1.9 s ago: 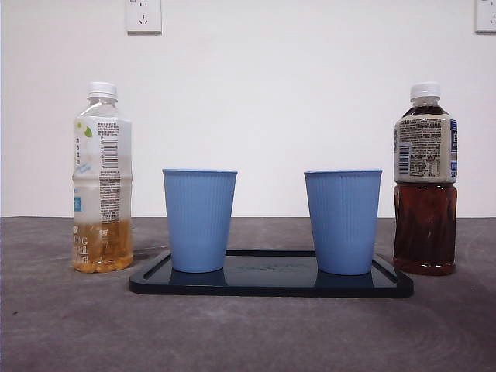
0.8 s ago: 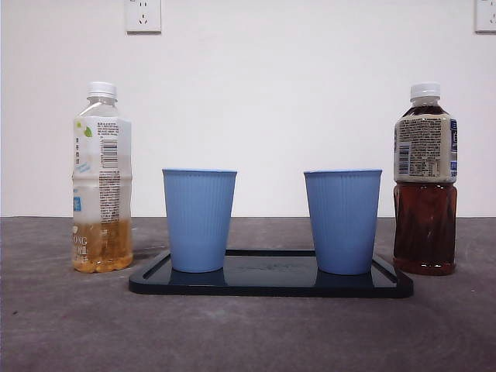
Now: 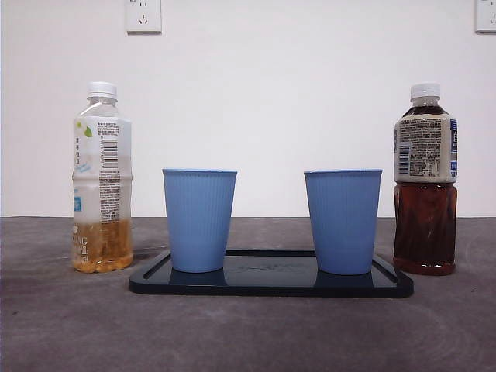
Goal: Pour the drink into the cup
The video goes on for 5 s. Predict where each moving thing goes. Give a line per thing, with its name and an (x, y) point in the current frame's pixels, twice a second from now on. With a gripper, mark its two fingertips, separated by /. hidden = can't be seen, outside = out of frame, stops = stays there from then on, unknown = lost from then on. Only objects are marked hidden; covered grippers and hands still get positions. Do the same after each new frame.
dark tea bottle: (425, 181) (425, 181) (425, 181) (425, 181) (425, 181) (425, 181) (429, 181) (451, 142) (467, 104) (468, 98) (460, 111)
right gripper: outside outside outside (421, 162)/(481, 181) (410, 176)/(469, 191) (397, 197)/(452, 206) (398, 201)/(435, 206) (429, 164)/(460, 163) (472, 131)/(486, 124) (483, 125)/(494, 115) (475, 136)/(494, 125)

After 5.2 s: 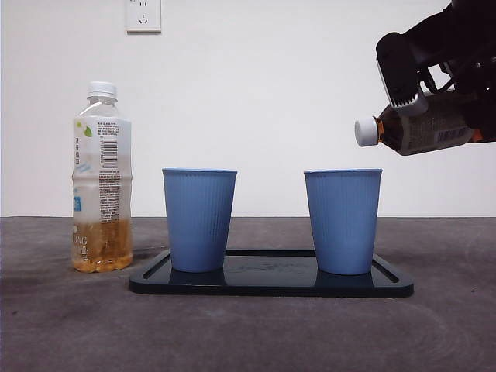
dark tea bottle: (456, 116) (455, 115) (444, 89) (442, 106) (430, 164) (427, 182) stops
left gripper: outside outside outside outside outside outside outside (77, 128)/(12, 160) (114, 193)/(49, 208) (131, 203)/(71, 214) (138, 209)/(85, 220)
right gripper: (473, 141)/(492, 130) (471, 141)/(491, 129) (443, 120)/(468, 110) (414, 136)/(448, 131) (401, 188)/(434, 188) (396, 202)/(432, 203) (404, 189)/(455, 192) (450, 120)/(494, 131) (468, 41)/(494, 57) (474, 24)/(494, 43) (474, 24)/(494, 43)

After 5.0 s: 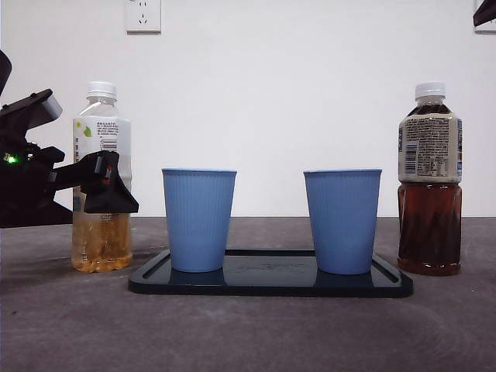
amber tea bottle with white label: (102, 181) (96, 180) (81, 165) (62, 115) (55, 80) (62, 92) (69, 107) (70, 112) (70, 116) stops
left gripper: (138, 209)/(85, 220) (128, 207)/(88, 214) (111, 197)/(70, 201) (71, 152)/(36, 144) (45, 115)/(14, 108) (42, 126)/(15, 117) (48, 138)/(22, 129) (48, 141)/(23, 131) (50, 145)/(24, 133) stops
right gripper: (474, 24)/(494, 43) (475, 26)/(494, 45) (476, 30)/(494, 47) (477, 33)/(494, 51) (478, 37)/(494, 55) (480, 47)/(494, 64) (482, 51)/(494, 68) stops

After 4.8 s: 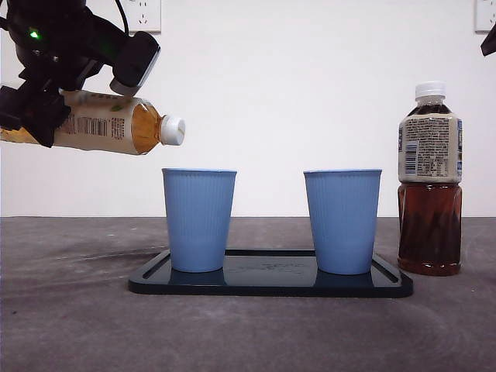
amber tea bottle with white label: (71, 118) (75, 117) (105, 93) (97, 117) (93, 137) (98, 158) (102, 178) stops
left gripper: (50, 146)/(25, 135) (55, 145)/(29, 135) (110, 129)/(78, 120) (118, 149)/(78, 148) (124, 168)/(82, 172) (129, 188)/(88, 193) (133, 207)/(92, 211) (135, 216)/(88, 221) (130, 206)/(64, 210) (93, 163)/(17, 173) outside
right gripper: (483, 54)/(494, 71) (484, 56)/(494, 73) (484, 57)/(494, 74) (485, 59)/(494, 76) (486, 60)/(494, 77) (486, 60)/(494, 77) (486, 60)/(494, 77) (486, 60)/(494, 77) (486, 60)/(494, 77) (488, 65)/(494, 82) outside

